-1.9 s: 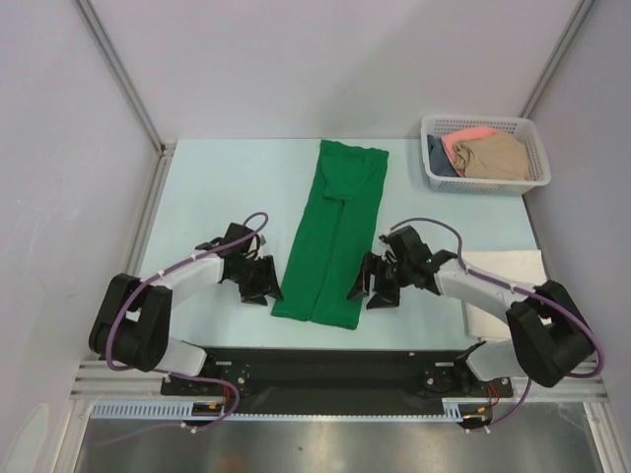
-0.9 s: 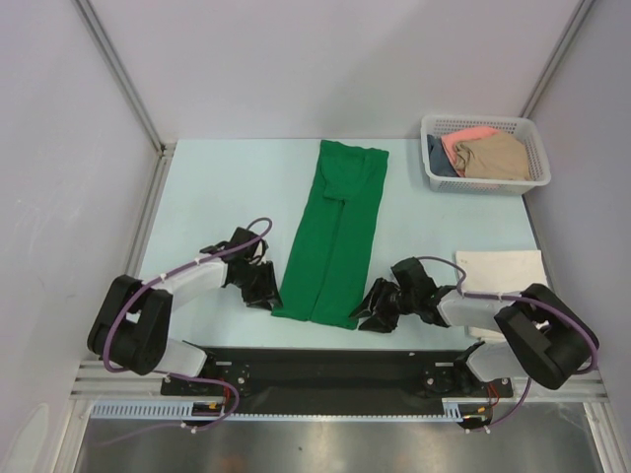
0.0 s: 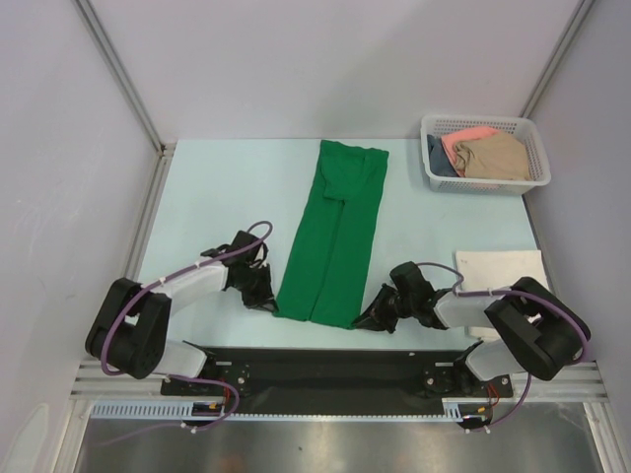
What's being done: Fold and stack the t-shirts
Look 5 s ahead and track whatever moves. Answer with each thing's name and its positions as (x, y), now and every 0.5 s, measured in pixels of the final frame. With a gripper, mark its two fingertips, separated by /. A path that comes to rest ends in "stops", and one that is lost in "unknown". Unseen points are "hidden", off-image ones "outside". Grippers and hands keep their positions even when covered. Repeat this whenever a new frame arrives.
green t-shirt: (334, 236) (339, 242) (343, 239) (343, 218) (343, 214) stops
robot's left gripper: (277, 310)/(277, 310) (294, 326)/(294, 326) (312, 307)/(312, 307) (315, 235)/(315, 235) (312, 219)/(312, 219) (311, 219)/(311, 219) (313, 216)/(313, 216) (290, 206)/(310, 198) (309, 207)/(328, 207) (303, 207)/(319, 208) (299, 213)/(320, 215)
robot's right gripper: (353, 325)/(353, 325) (371, 329)/(371, 329) (384, 319)/(384, 319) (374, 238)/(374, 238) (376, 222)/(376, 222) (374, 216)/(374, 216) (374, 212)/(374, 212) (382, 194)/(392, 202) (373, 211)/(386, 219) (389, 198)/(403, 204) (387, 180)/(405, 189)

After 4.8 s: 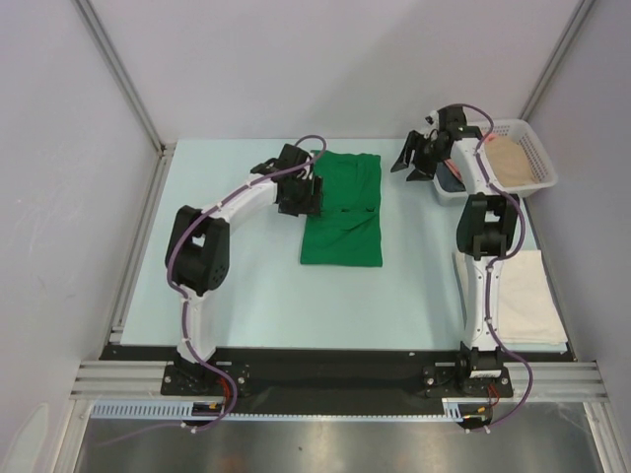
robot's left gripper: (300, 215)/(320, 216) (305, 211)/(318, 212) (305, 217)/(314, 218) (319, 219)/(328, 219) (318, 209)/(329, 209) (313, 192)/(327, 192) (311, 204)/(324, 203) (312, 209)/(324, 208) (311, 209)/(323, 208) (295, 220)/(312, 219) (289, 259)/(305, 254)
robot's right gripper: (393, 172)/(408, 180) (381, 206)/(390, 209) (368, 221)/(370, 222) (362, 211)/(364, 212) (367, 193)/(376, 196) (373, 203)/(380, 206) (371, 205)/(379, 208) (370, 208)/(373, 208) (379, 211)/(379, 211) (380, 203)/(397, 209) (375, 259)/(389, 271)

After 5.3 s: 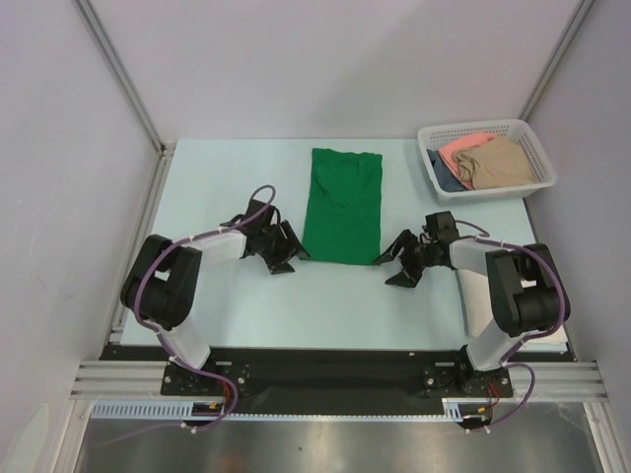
green t-shirt: (343, 209) (343, 209) (343, 209) (343, 210) (344, 228) (343, 253) (345, 246) (347, 238) (348, 230) stops
robot's left gripper: (294, 269)/(309, 257) (300, 268)/(310, 252) (300, 263)/(305, 251) (302, 255)/(302, 255) (298, 275)/(298, 275) (301, 314)/(301, 314) (306, 302)/(306, 302) (315, 213)/(315, 213) (320, 195)/(320, 195) (321, 197)/(321, 197) (292, 183)/(312, 177)
robot's right gripper: (374, 263)/(386, 280) (377, 255)/(383, 270) (372, 253)/(379, 267) (377, 263)/(377, 263) (380, 283)/(380, 283) (384, 316)/(384, 316) (390, 314)/(390, 314) (380, 225)/(380, 225) (382, 206)/(382, 206) (387, 207)/(387, 207) (389, 170)/(407, 180)

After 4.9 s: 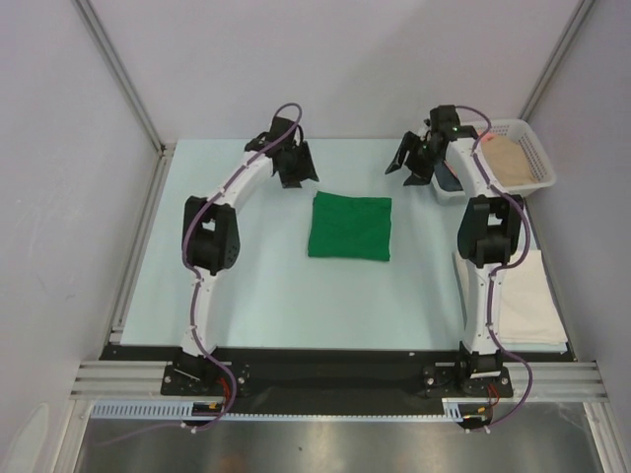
robot's left gripper: (301, 186)/(317, 179) (326, 191)/(332, 190) (328, 207)/(332, 205) (321, 197)/(325, 195) (289, 175)/(309, 172) (338, 262)/(354, 284) (367, 266)/(369, 289) (381, 252)/(382, 272) (384, 246)/(385, 260) (384, 251)/(384, 251) (374, 240)/(374, 240)
robot's right gripper: (388, 174)/(405, 184) (372, 207)/(375, 208) (380, 212)/(382, 212) (388, 202)/(390, 202) (393, 193)/(415, 195) (418, 214)/(448, 225) (426, 227)/(455, 241) (429, 219)/(457, 235) (429, 217)/(456, 234) (425, 217)/(450, 235) (411, 211)/(430, 231)

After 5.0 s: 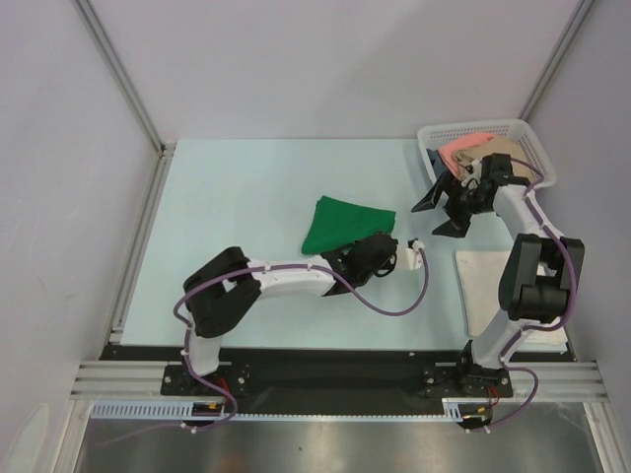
green t-shirt: (348, 230) (346, 234) (344, 239) (342, 244) (350, 244) (410, 254) (466, 255) (482, 239) (485, 232) (489, 230) (491, 220)
robot's left gripper: (374, 241)/(374, 241) (368, 243)/(368, 243) (362, 244)/(362, 244) (358, 246)/(358, 246) (351, 250)/(358, 268) (321, 257)/(340, 278) (316, 267)/(333, 290) stops
robot's right gripper: (413, 211)/(432, 232) (378, 228)/(394, 251) (371, 224)/(382, 247) (367, 230)/(376, 248) (384, 237)/(384, 238) (449, 226)/(449, 226) (501, 230)/(501, 230) (519, 212)/(519, 212) (519, 204)/(519, 204) (523, 200)/(523, 200) (520, 191)/(520, 192)

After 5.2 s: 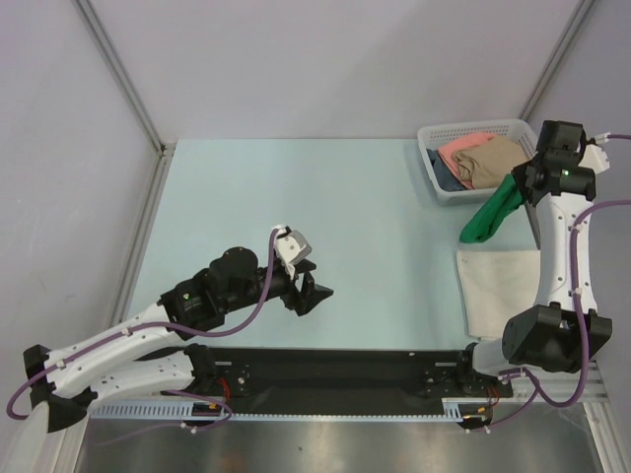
green t-shirt: (492, 212) (485, 227) (488, 231) (496, 252) (494, 245) (486, 222) (488, 234) (493, 249) (494, 267) (494, 282) (502, 291)
robot's left gripper: (317, 266)/(332, 289) (316, 265)/(332, 288) (315, 266)/(331, 289) (314, 270)/(330, 294) (315, 271)/(330, 295) (314, 270)/(329, 293) (314, 270)/(329, 294) (314, 272)/(329, 296) (314, 274)/(329, 298) (312, 274)/(327, 298) (308, 276)/(323, 299)
robot's right gripper: (523, 181)/(523, 182) (514, 198)/(515, 198) (523, 205)/(523, 205) (536, 228)/(537, 228) (532, 200)/(532, 201) (516, 192)/(516, 193) (520, 206)/(520, 207) (536, 223)/(536, 224) (537, 250)/(537, 251) (532, 279)/(534, 286) (549, 280)/(563, 314)

